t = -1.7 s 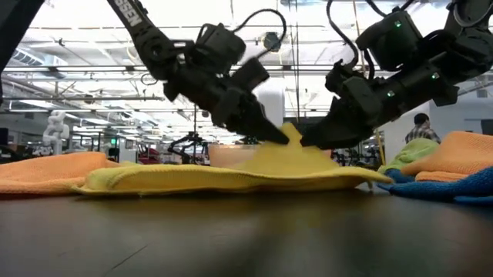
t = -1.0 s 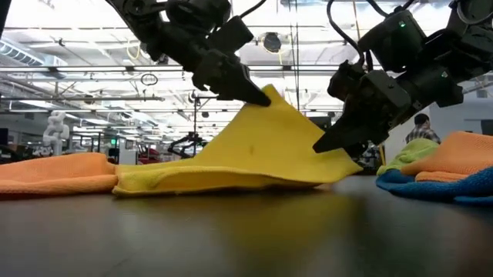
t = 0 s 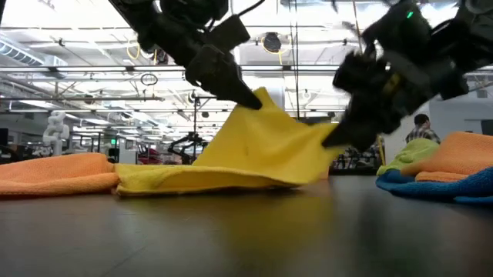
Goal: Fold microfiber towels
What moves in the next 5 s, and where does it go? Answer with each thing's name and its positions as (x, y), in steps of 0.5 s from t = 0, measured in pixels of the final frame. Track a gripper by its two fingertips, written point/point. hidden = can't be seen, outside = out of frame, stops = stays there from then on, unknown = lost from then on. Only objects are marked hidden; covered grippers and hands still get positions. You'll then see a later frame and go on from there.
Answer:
yellow microfiber towel: (243, 155) (279, 116) (316, 77) (287, 121) (270, 143) (265, 153) (264, 165) (263, 175) stops
left gripper: (260, 107)/(260, 104) outside outside (213, 81)/(212, 78) (207, 98)/(206, 95) (197, 117)/(196, 113) (186, 130)/(186, 125) (185, 133)/(184, 127) (204, 119)/(200, 116) (197, 149)/(175, 152) (193, 168)/(161, 174)
right gripper: (323, 144)/(325, 142) outside outside (317, 81)/(320, 78) (312, 93)/(314, 90) (319, 113)/(318, 113) (337, 135)/(330, 136) (341, 147)/(331, 148) (303, 140)/(302, 134) (293, 159)/(302, 157) (287, 172)/(300, 172)

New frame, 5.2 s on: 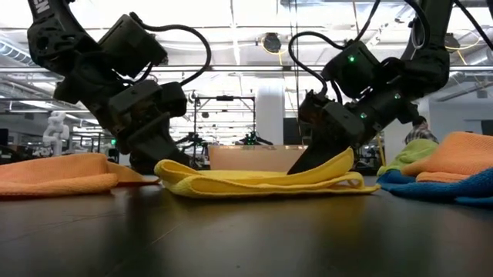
yellow microfiber towel: (263, 178) (263, 172) (262, 125) (263, 119) (267, 138) (265, 158) (263, 169) stops
left gripper: (193, 168)/(162, 174) (171, 160)/(168, 158) (222, 96)/(220, 93) (227, 96)/(226, 94) (231, 128)/(230, 126) (231, 146)/(222, 145) (228, 125)/(217, 122) (219, 52)/(220, 44) (203, 30)/(200, 22) (179, 38)/(173, 32) (161, 44)/(154, 35)
right gripper: (287, 174)/(297, 172) (283, 146)/(286, 145) (288, 82)/(290, 81) (296, 92)/(297, 91) (296, 121)/(299, 120) (298, 141)/(305, 141) (300, 129)/(307, 129) (298, 75)/(301, 72) (314, 66)/(313, 62) (337, 75)/(334, 72) (410, 134)/(405, 130)

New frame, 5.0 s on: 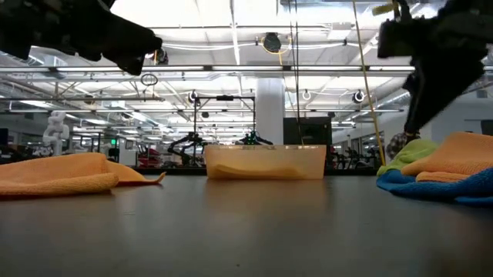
orange microfiber towel: (461, 158) (464, 166) (408, 120) (352, 74) (296, 28) (293, 26) (290, 25) (290, 25) (291, 24) (292, 26) (294, 31)
blue microfiber towel: (445, 188) (447, 188) (437, 188) (426, 188) (416, 189) stops
left gripper: (161, 44)/(154, 35) (161, 49)/(155, 37) (180, 58)/(174, 47) (198, 68)/(194, 58) (217, 77)/(213, 68) (224, 80)/(221, 71) (229, 81)/(226, 70) (236, 77)/(231, 77) (243, 72)/(236, 83) (258, 93)/(259, 89) (248, 77)/(256, 88)
right gripper: (410, 134)/(405, 130) (459, 171)/(451, 168) outside outside outside outside outside outside outside outside outside

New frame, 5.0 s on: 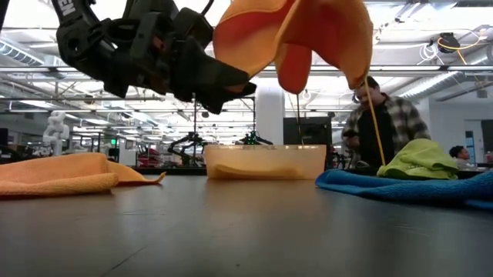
orange microfiber towel: (294, 31) (272, 62) (250, 93) (227, 125) (155, 132) (158, 132) (161, 132) (163, 132) (164, 132) (175, 138) (187, 144)
blue microfiber towel: (416, 189) (416, 189) (416, 189) (416, 189) (416, 189) (416, 189) (420, 187) (430, 184) (462, 178) stops
left gripper: (248, 77)/(256, 88) (216, 58)/(221, 64) (183, 40)/(186, 41) (151, 22)/(151, 17) (132, 4)/(130, 1) (133, 6)/(132, 2) (135, 8)/(134, 5) (139, 9)/(137, 6) (140, 9)/(139, 6) (163, 32)/(161, 28) (185, 55)/(184, 50)
right gripper: outside outside outside (364, 58)/(324, 25) (388, 130)/(366, 121) (391, 168)/(385, 167) (377, 157)/(374, 155) (408, 183)/(404, 182) (414, 158)/(411, 155) (332, 132)/(330, 127) (251, 106)/(250, 98)

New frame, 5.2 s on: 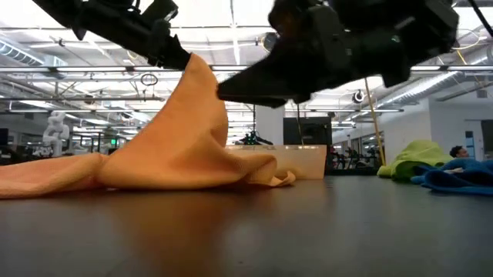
orange microfiber towel: (191, 146) (195, 145) (198, 140) (204, 134) (214, 106) (234, 137) (248, 152) (266, 152) (266, 158) stops
left gripper: (194, 64)/(193, 59) (196, 58)/(195, 54) (197, 49)/(196, 44) (193, 39)/(192, 34) (164, 20)/(163, 15) (172, 52)/(171, 47) (195, 76)/(195, 71) (199, 82)/(198, 76) (210, 99)/(210, 93) (215, 103)/(214, 98) (214, 104)/(213, 99)
right gripper: (219, 95)/(218, 87) (179, 130)/(186, 125) (179, 176)/(189, 171) (186, 135)/(189, 132) outside (296, 91)/(298, 88) (316, 122)/(318, 119) (327, 117)/(329, 111) (329, 104)/(327, 99) (328, 122)/(327, 114) (316, 100)/(316, 95)

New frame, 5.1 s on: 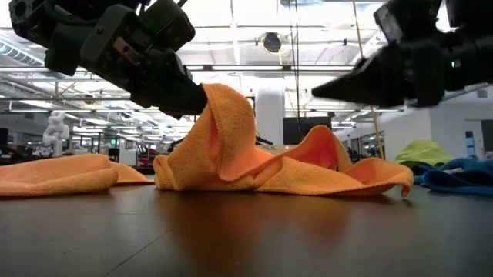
left gripper: (213, 104)/(213, 99) (210, 128)/(209, 122) (211, 125)/(210, 119) (212, 121)/(211, 116) (216, 120)/(216, 115) stops
right gripper: (313, 94)/(313, 90) (311, 78)/(310, 74) (325, 101)/(322, 95) (339, 124)/(333, 116) (364, 148)/(348, 139) (332, 145)/(331, 141) (330, 148)/(332, 144) (335, 153)/(337, 149) (337, 155)/(339, 151) stops

